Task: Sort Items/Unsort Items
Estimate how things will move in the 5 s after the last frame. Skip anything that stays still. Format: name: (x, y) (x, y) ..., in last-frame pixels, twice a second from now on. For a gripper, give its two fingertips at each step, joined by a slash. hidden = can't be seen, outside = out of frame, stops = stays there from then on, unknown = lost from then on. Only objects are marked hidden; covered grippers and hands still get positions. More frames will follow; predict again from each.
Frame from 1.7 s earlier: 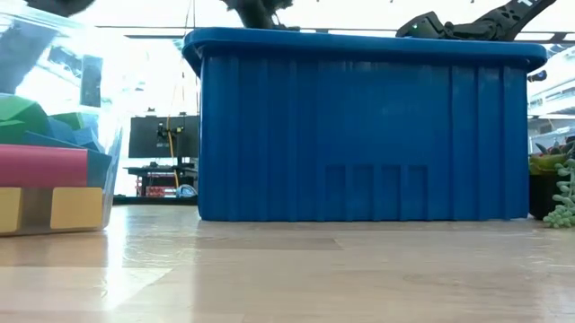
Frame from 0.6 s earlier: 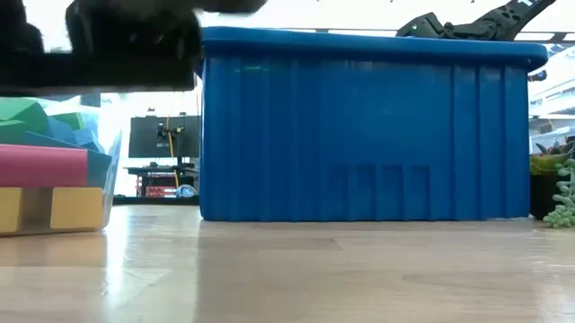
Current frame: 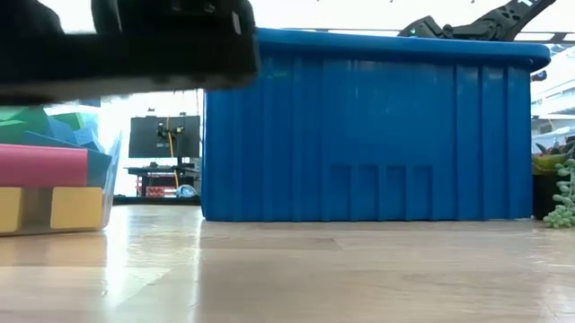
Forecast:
green foam block: hidden hidden hidden (198, 3) (113, 48) (75, 112) (70, 118) stops
left gripper: (301, 184)/(332, 184) (291, 120)/(320, 120) (259, 49)/(282, 48) (190, 6)/(208, 4) (107, 47)/(124, 48) (72, 100)/(92, 106) outside (260, 31)/(281, 20) (269, 77)/(303, 71) (276, 148)/(319, 146) (280, 176)/(323, 176)

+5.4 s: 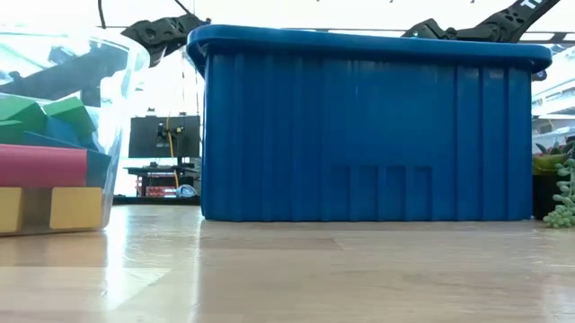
green foam block: (70, 118) (70, 118) (70, 118) (70, 118) (70, 118) (70, 118) (66, 121) (62, 124) (59, 126) (59, 126) hidden
left gripper: (283, 184)/(323, 184) (283, 175)/(319, 175) (287, 179)/(314, 179) (223, 122)/(250, 124) (159, 65)/(185, 69) (95, 7)/(120, 14) (164, 22)/(190, 24) (233, 38)/(259, 34) (281, 73)/(312, 67) (287, 134)/(329, 132) (287, 173)/(332, 173)

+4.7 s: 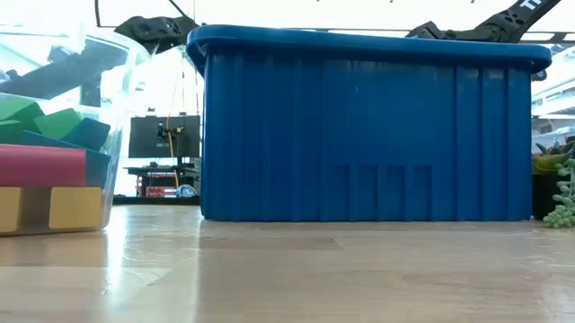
left gripper: (287, 157)/(332, 157) (287, 184)/(332, 184) (287, 184)/(332, 184) (287, 184)/(330, 184) (289, 184)/(329, 184) (295, 184)/(332, 184) (302, 184)/(335, 184) (304, 171)/(334, 171) (300, 138)/(328, 138) (294, 99)/(319, 98) (286, 58)/(307, 56)

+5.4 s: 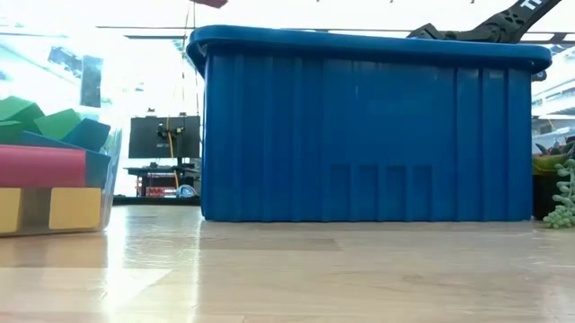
red foam block: (209, 1) (136, 54) (63, 107) (49, 118) (49, 118) (49, 118) (49, 118) hidden (49, 118) stops
left gripper: outside outside (147, 13)/(142, 1) (244, 28)/(252, 15) (278, 80)/(310, 73) (287, 148)/(329, 145) (294, 178)/(335, 178) (300, 187)/(329, 187) (297, 174)/(323, 174) (281, 113)/(299, 112) (263, 40)/(270, 38)

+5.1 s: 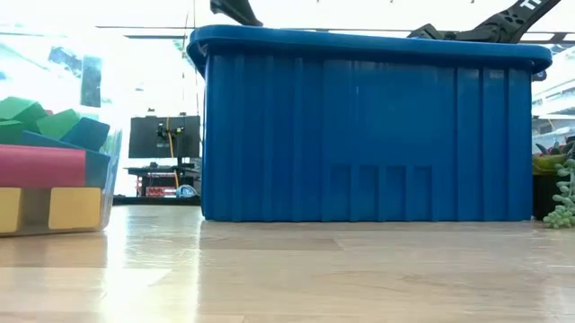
red foam block: hidden (137, 23) (66, 111) (59, 118) stops
left gripper: (260, 25)/(264, 23) (128, 22)/(144, 14) (76, 58)/(101, 52) (106, 6)/(111, 1) (110, 16)/(117, 10) (114, 25)/(123, 19) (117, 34)/(128, 28) (117, 45)/(128, 38) (117, 56)/(128, 48) (117, 65)/(128, 56) (117, 65)/(128, 56)
right gripper: outside (382, 52)/(391, 47) (369, 21)/(376, 19) (400, 4)/(404, 2) (412, 12)/(416, 9) (425, 21)/(429, 15) (435, 27)/(439, 20) (438, 25)/(442, 19) (440, 24)/(444, 17) stops

